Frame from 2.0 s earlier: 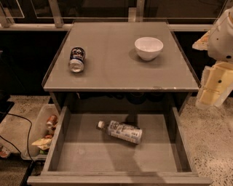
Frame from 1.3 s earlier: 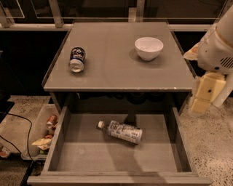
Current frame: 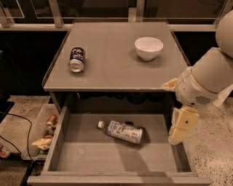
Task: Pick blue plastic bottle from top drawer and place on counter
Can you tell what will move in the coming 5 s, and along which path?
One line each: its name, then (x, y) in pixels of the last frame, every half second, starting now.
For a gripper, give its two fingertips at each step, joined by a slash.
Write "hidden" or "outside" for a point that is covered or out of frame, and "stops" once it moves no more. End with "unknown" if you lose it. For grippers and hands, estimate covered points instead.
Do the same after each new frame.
robot gripper with yellow fingers: (161, 87)/(173, 143) (161, 90)/(167, 145) (162, 95)/(158, 146) (160, 98)/(156, 148) (153, 105)/(147, 152) (148, 110)/(138, 152) (143, 111)/(131, 149) (138, 115)/(125, 153) (134, 120)/(124, 149) (131, 123)/(124, 143) (132, 124)/(126, 142)

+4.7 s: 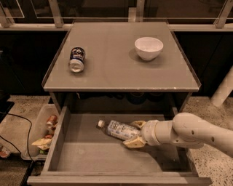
plastic water bottle: (122, 131) (124, 131) (131, 126) (143, 116) (157, 101) (167, 90) (163, 84) (155, 74) (142, 64) (131, 59) (124, 61)
robot gripper with yellow fingers: (131, 124)/(124, 143) (132, 124)/(127, 141) (140, 119)/(135, 137) (152, 109)/(148, 127) (167, 92)/(162, 112) (177, 81)/(172, 102) (173, 76)/(168, 97) (165, 66)/(159, 86) (152, 57)/(145, 74) (141, 53)/(134, 68) (134, 55)/(127, 70)

